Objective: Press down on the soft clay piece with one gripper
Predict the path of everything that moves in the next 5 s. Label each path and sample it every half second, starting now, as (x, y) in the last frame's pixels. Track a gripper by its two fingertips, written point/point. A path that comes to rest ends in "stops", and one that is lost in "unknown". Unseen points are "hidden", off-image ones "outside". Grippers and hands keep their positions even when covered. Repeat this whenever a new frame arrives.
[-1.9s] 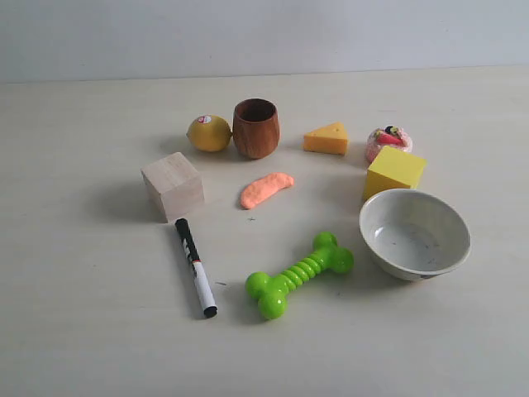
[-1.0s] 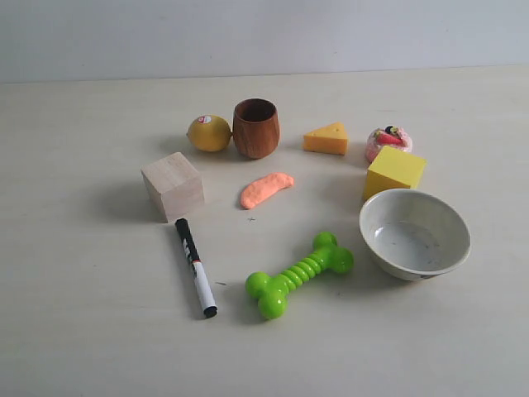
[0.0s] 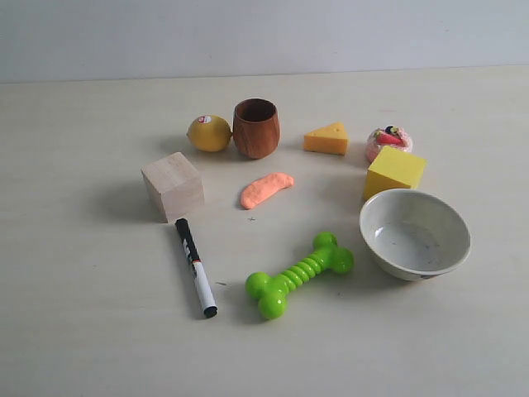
robot's right gripper: outside outside (366, 35)/(366, 35) (302, 134)/(302, 134) (296, 107)/(296, 107) (286, 107)/(287, 107) (285, 165)/(286, 165) (294, 189)/(294, 188) (264, 161)/(264, 161) (264, 174)/(264, 174) (267, 176)/(267, 176)

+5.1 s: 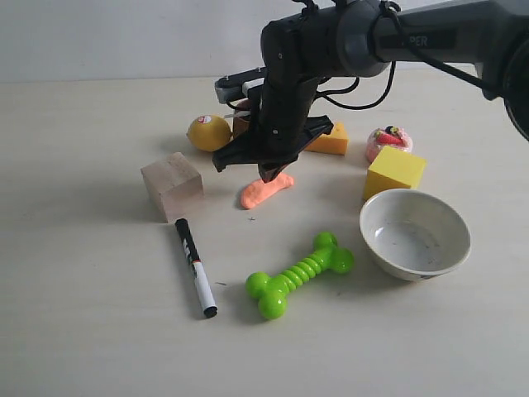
robot's right gripper: (267, 177)/(267, 177) (269, 188)/(269, 188) (267, 191)/(268, 191) (266, 196)/(266, 196) (263, 202)/(272, 200) (260, 200)/(274, 196) (259, 199)/(276, 194) (260, 198)/(274, 194) (261, 201)/(273, 198) (267, 198)/(267, 198) (263, 182)/(263, 182)

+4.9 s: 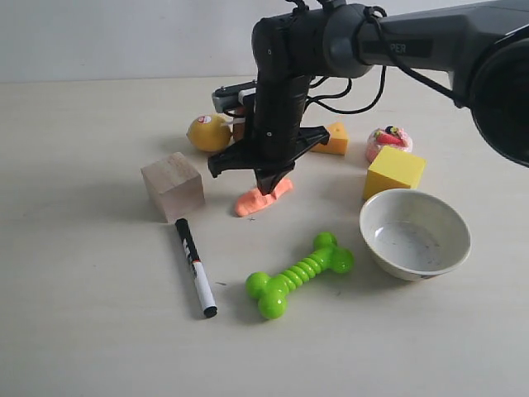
robot's right gripper: (264, 189)/(265, 189) (293, 138)/(294, 138) (347, 10)/(347, 10) outside outside outside outside outside outside outside outside

